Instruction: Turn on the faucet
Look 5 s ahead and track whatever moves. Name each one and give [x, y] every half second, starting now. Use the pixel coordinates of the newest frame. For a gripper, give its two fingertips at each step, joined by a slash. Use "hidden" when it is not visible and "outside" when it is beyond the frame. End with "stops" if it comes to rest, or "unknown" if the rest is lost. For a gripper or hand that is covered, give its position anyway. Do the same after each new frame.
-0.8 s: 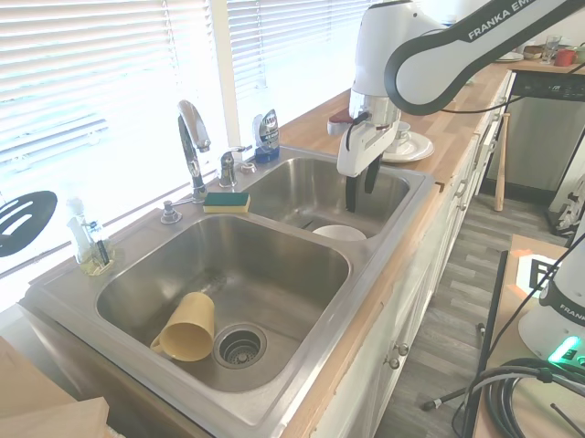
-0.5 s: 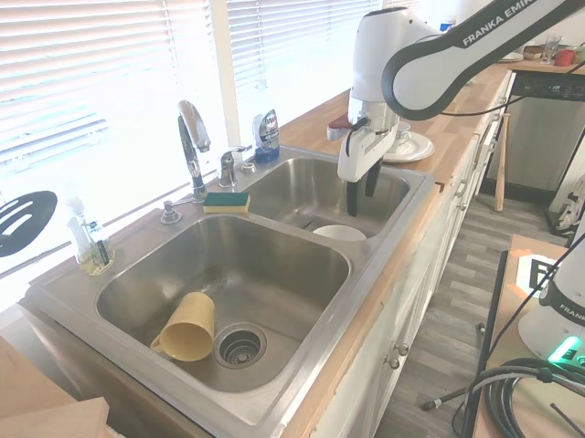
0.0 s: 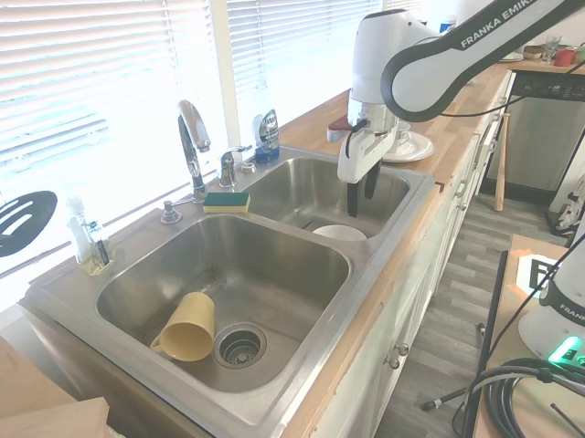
chrome faucet handle: [233, 153] [233, 153] [233, 153] [233, 153] [233, 153] [233, 153] [231, 152] [227, 150] [222, 148] stops
gripper: [370, 198]/[356, 215] [367, 200]/[358, 212] [364, 203]/[361, 207] [339, 190]/[339, 190] [282, 179]/[282, 179] [253, 172]/[253, 172] [236, 162]/[236, 162] [225, 148]/[225, 148] [225, 138]/[225, 138] [245, 147]/[245, 147] [294, 186]/[294, 186]

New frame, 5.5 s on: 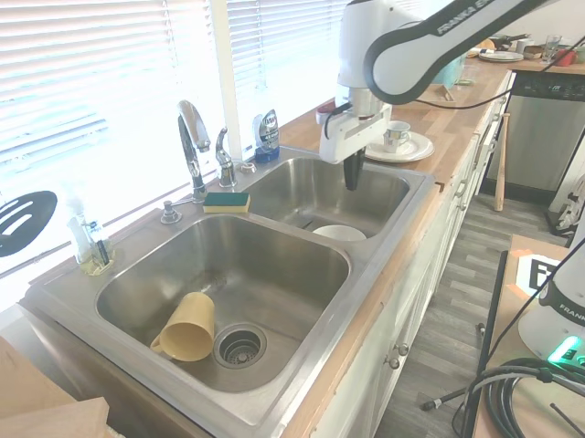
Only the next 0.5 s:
gripper: [351, 189]/[351, 189] [393, 200]/[393, 200]

